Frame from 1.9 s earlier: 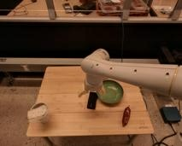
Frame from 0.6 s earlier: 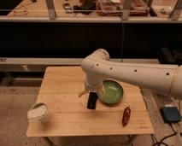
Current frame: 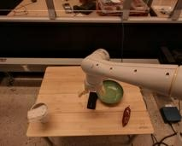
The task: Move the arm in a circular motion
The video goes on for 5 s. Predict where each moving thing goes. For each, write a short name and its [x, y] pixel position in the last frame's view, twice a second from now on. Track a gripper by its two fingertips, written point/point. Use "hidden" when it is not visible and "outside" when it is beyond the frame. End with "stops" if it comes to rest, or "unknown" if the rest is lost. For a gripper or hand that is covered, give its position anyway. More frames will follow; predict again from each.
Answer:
robot's right gripper: [102, 94]/[80, 96] [102, 94]/[80, 96] [91, 88]/[71, 91] [92, 73]/[76, 77] [115, 70]/[97, 70] [129, 82]/[109, 80] [126, 102]/[103, 102] [95, 99]/[75, 107] [72, 86]/[56, 97] [94, 69]/[78, 76] [122, 75]/[102, 75]

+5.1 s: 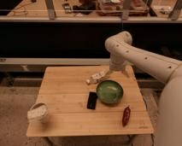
robot's right gripper: [126, 77]/[106, 77] [131, 97]/[107, 98] [96, 109]/[72, 113] [69, 97]/[49, 107] [87, 71]/[71, 78] [117, 71]/[98, 72] [129, 85]/[106, 85] [114, 105]/[90, 107] [86, 99]/[64, 106] [84, 81]/[66, 87] [110, 74]/[92, 76]

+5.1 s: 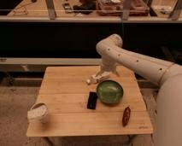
robot's right gripper: [115, 75]/[96, 76] [125, 87]/[103, 86] [111, 100]/[88, 102] [79, 98]/[59, 107] [75, 79]/[57, 87] [106, 71]/[88, 72] [131, 77]/[110, 75] [122, 97]/[98, 98] [87, 99]/[65, 109] [72, 85]/[54, 96] [109, 71]/[91, 73]

